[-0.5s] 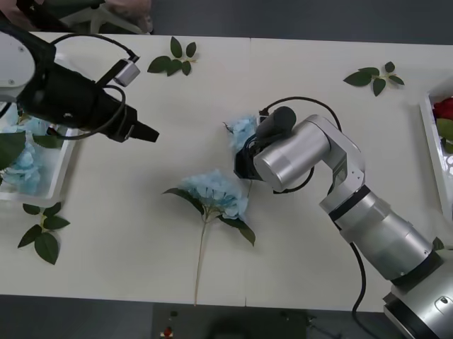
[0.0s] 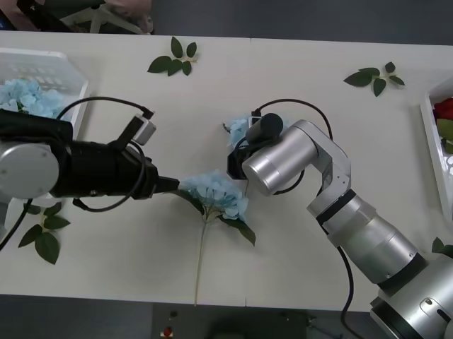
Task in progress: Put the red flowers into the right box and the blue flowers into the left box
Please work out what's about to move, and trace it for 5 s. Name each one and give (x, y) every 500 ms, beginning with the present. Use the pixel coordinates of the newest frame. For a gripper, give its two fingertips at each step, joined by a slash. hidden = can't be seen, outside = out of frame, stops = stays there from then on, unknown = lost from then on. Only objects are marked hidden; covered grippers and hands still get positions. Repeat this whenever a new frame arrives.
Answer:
blue hydrangea flower: (255, 143) (270, 109) (285, 74) (288, 54) (273, 55) (266, 51) (259, 47) (253, 50) (247, 54) stops
robot's left gripper: (176, 183)/(152, 164) (217, 232)/(186, 214) (224, 226)/(198, 214) (218, 226)/(207, 218) (211, 221)/(211, 221) (141, 159)/(141, 159) outside outside outside (140, 147)/(126, 131) (234, 170)/(223, 154)
robot's right gripper: (238, 167)/(252, 167) (253, 161)/(253, 161) (271, 117)/(271, 117) (296, 80)/(296, 80) (270, 85)/(270, 85) (254, 90)/(254, 90) (253, 81)/(253, 81) (244, 88)/(245, 88) (241, 88)/(241, 88) stops

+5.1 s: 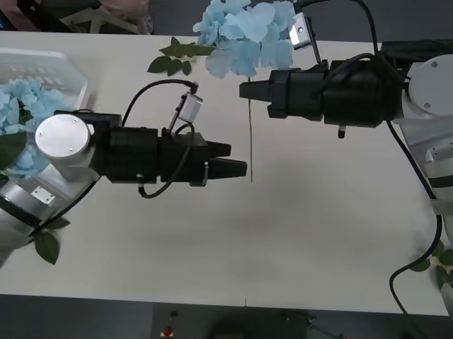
blue hydrangea flower: (245, 54) (245, 54) (245, 54) (120, 56) (29, 70) (31, 96) (44, 107) stops
robot's left gripper: (249, 167)/(235, 150) (267, 140)/(260, 134) (247, 123)/(246, 123) (130, 127)/(130, 127) outside outside (19, 134)/outside (127, 112)/(108, 81) (180, 201)/(163, 156) (189, 193)/(177, 144) (199, 189)/(185, 142)
robot's right gripper: (240, 87)/(240, 87) (240, 88)/(240, 87) (238, 88)/(239, 88) (230, 91)/(247, 86) (256, 121)/(267, 100) (268, 170)/(272, 141) (268, 171)/(272, 141) (266, 164)/(271, 135) (266, 163)/(271, 135) (263, 164)/(269, 135) (260, 166)/(267, 133)

